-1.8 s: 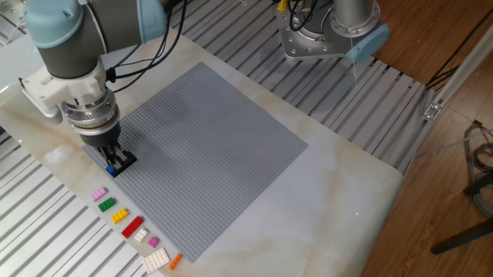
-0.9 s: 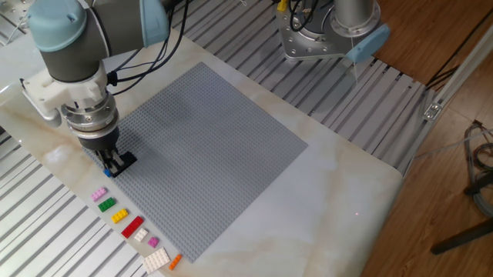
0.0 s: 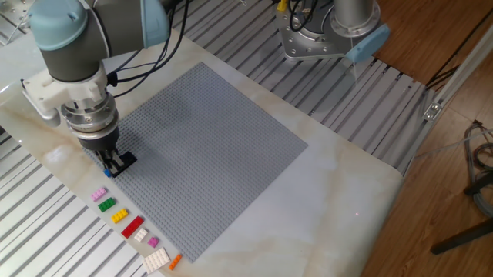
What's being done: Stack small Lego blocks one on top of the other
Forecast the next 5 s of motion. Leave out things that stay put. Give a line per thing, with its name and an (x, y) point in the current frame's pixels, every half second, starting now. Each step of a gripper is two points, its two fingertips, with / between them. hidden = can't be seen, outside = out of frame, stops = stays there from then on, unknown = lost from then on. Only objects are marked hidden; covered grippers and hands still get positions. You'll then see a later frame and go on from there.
gripper: (113, 175)/(113, 175) (112, 176)/(111, 176) (113, 174)/(109, 171) (113, 182)/(103, 172) (116, 184)/(103, 173) (116, 182)/(105, 172) (116, 179)/(105, 169) stops

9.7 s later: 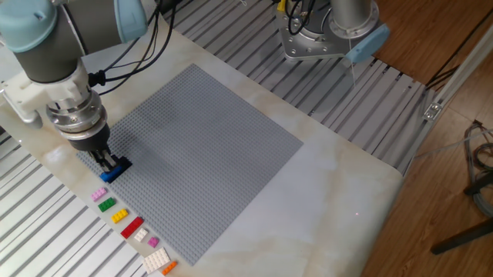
gripper: (110, 170)/(109, 170) (114, 172)/(114, 171) (112, 172)/(112, 171) (111, 163)/(111, 163) (112, 155)/(111, 155) (112, 162)/(111, 162) (111, 167)/(111, 166) (111, 171)/(110, 170) (107, 175)/(107, 175) stops

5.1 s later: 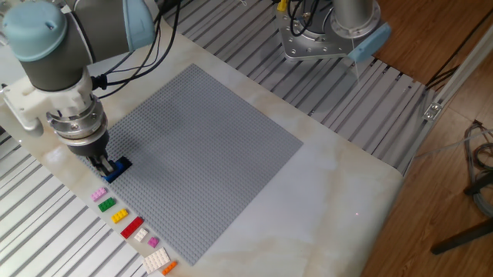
gripper: (105, 174)/(104, 173) (111, 169)/(111, 169) (117, 168)/(116, 167) (116, 170)/(116, 170) (117, 162)/(117, 161) (113, 156)/(113, 155) (101, 144)/(101, 143) (92, 139)/(91, 138) (88, 138)/(88, 138) (88, 140)/(88, 140) (80, 135)/(80, 135)

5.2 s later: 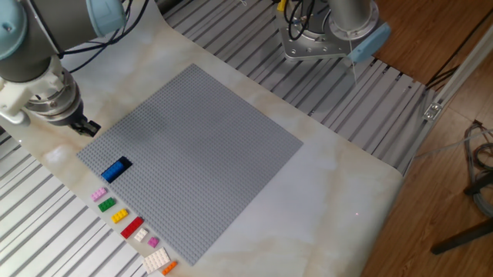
gripper: (83, 131)/(83, 131) (77, 127)/(76, 126) (84, 132)/(83, 132) (84, 132)/(83, 131) (87, 133)/(86, 133) (88, 136)/(88, 136) (88, 139)/(88, 139) (88, 141)/(88, 141) stops

